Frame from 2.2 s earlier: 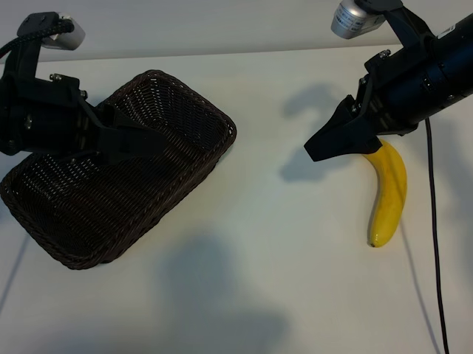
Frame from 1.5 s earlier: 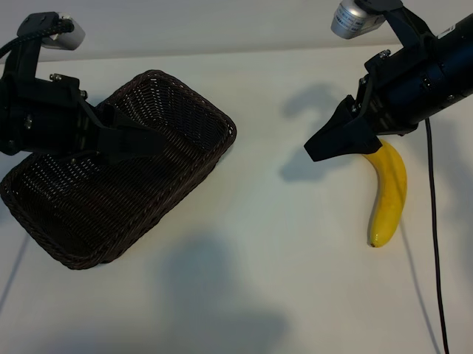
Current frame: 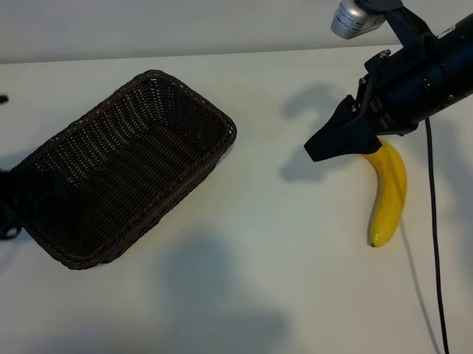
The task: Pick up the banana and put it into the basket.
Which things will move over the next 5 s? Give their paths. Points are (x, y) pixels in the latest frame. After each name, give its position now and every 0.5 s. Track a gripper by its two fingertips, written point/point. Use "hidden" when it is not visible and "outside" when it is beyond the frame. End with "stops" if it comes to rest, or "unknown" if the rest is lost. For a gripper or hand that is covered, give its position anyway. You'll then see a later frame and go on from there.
dark brown wicker basket: (118, 170) (118, 170) (118, 170) (119, 169) (127, 167) (147, 162) (166, 146) (185, 129) (202, 124) (218, 130) (211, 135)
robot's left gripper: (17, 217)/(57, 204) outside/(33, 210) (3, 237)/(39, 215) (27, 234)/(61, 212) (58, 224)/(68, 217) (61, 207)/(70, 201) (67, 160)/(76, 156) (102, 136)/(109, 132) (137, 128)/(144, 125) (140, 137)/(147, 134) (132, 140)/(139, 138)
robot's right gripper: (311, 151)/(331, 134) (311, 151)/(331, 134) (311, 151)/(331, 134) (311, 151)/(331, 134) (311, 151)/(331, 134) (311, 151)/(331, 134) (311, 151)/(331, 134) (310, 143)/(331, 126) (308, 115)/(332, 99) (308, 87)/(336, 73) (313, 103)/(340, 88)

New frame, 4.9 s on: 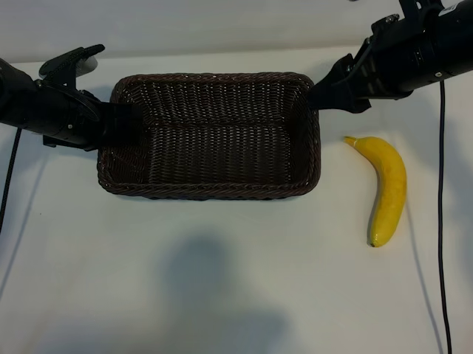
dark brown wicker basket: (211, 136) (211, 134) (231, 137) (239, 140) (240, 143) stops
robot's left gripper: (132, 140)/(139, 138) (132, 139)/(139, 137) (151, 145)/(159, 143) (167, 149)/(175, 147) (157, 158)/(164, 156) (147, 171)/(176, 162) (139, 152)/(169, 143) (128, 128)/(159, 122) (107, 123)/(139, 125) (123, 141)/(151, 145) (127, 163)/(154, 169)
robot's right gripper: (312, 98)/(339, 83) (318, 109)/(344, 91) (319, 111)/(345, 94) (319, 112)/(345, 94) stops

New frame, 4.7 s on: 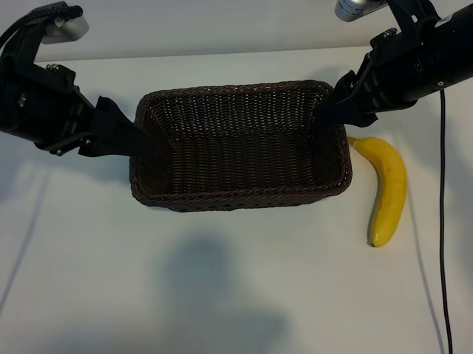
yellow banana: (387, 186) (387, 186) (387, 186) (387, 186) (387, 186) (387, 186) (387, 186) (387, 186) (385, 191) (384, 200) (384, 201)
robot's left gripper: (122, 142)/(150, 148) (125, 166)/(152, 173) (120, 156)/(148, 164) stops
robot's right gripper: (319, 115)/(344, 98) (319, 115)/(344, 98) (319, 114)/(345, 98) (393, 105)/(429, 87) (386, 136)/(421, 121) (387, 152)/(422, 138) (378, 165)/(412, 152) (374, 181)/(407, 169) (370, 188)/(401, 177) (373, 189)/(396, 181) (373, 190)/(395, 182)

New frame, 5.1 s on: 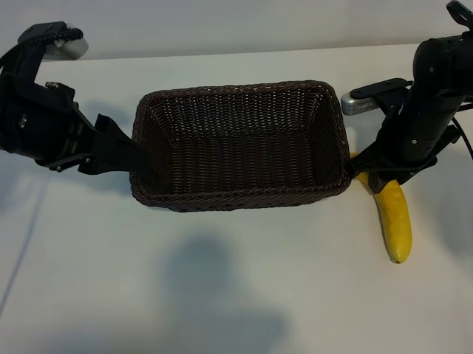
yellow banana: (384, 201) (389, 186) (416, 140) (360, 108) (304, 117) (277, 107) (267, 102) (264, 121) (261, 131) (255, 133) (253, 133)
robot's right gripper: (373, 190)/(395, 182) (375, 184)/(397, 176) (413, 127)/(439, 120) (358, 99)/(381, 93) (298, 113)/(320, 106) (271, 85)/(292, 76) (261, 97)/(280, 88) (260, 105)/(278, 95) (253, 115)/(285, 102) (297, 115)/(331, 99) (304, 123)/(337, 106)

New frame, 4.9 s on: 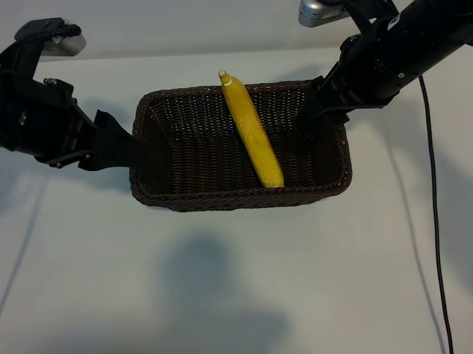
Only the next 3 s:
robot's right gripper: (303, 124)/(335, 108) (308, 132)/(339, 115) (309, 135)/(340, 120) (309, 139)/(338, 125) (315, 135)/(345, 120) stops

